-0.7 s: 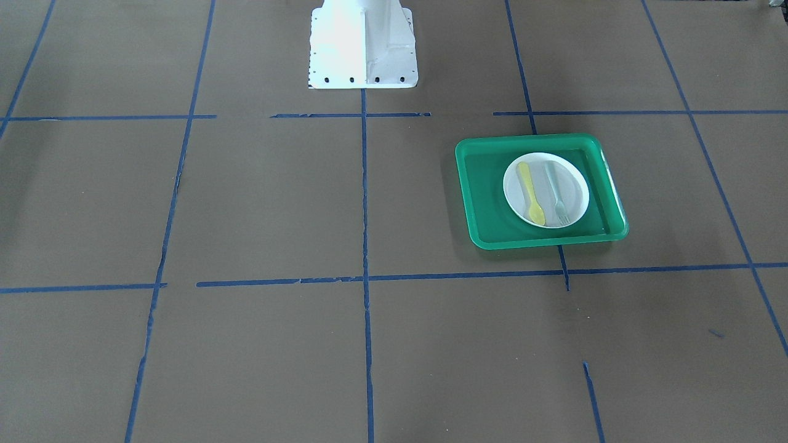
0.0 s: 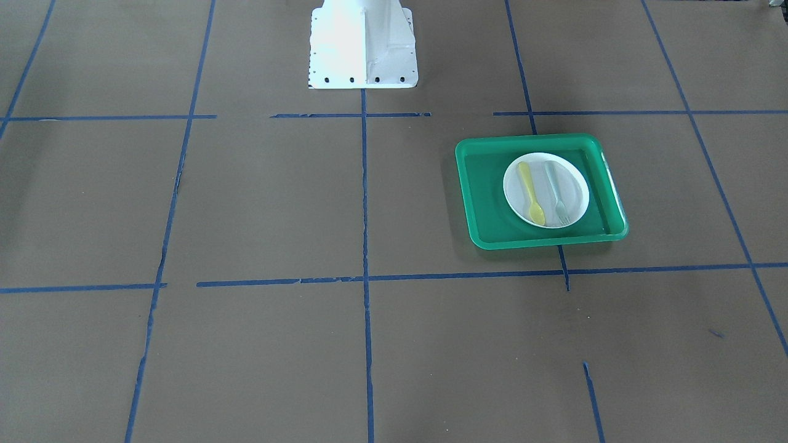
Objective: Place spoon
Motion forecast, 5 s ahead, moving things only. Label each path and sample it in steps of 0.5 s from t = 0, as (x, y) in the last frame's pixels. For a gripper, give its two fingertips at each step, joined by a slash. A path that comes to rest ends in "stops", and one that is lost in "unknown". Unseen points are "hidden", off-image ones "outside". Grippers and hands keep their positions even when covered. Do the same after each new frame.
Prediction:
yellow plastic spoon: (532, 196) (532, 196) (532, 196) (532, 196) (532, 196) (532, 196) (528, 194) (523, 192) (509, 195) (489, 202) (489, 202)
robot's left gripper: outside (770, 168)/(721, 158) (630, 193)/(588, 189) (567, 199)/(534, 199) (544, 198)/(516, 198) (540, 200)/(522, 200) (535, 200)/(527, 200) (534, 196)/(528, 197) (506, 198)/(500, 199) (507, 203)/(485, 205) (565, 202)/(523, 201)

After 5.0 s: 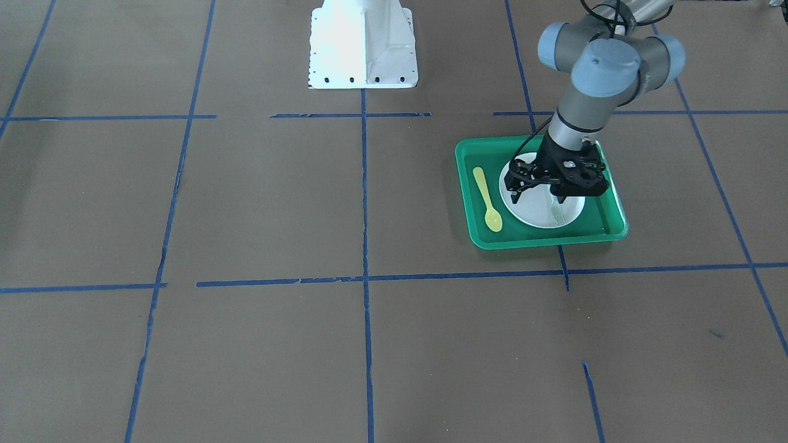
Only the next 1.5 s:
robot's left gripper: (556, 202)/(514, 202) (710, 200)/(659, 197) outside outside

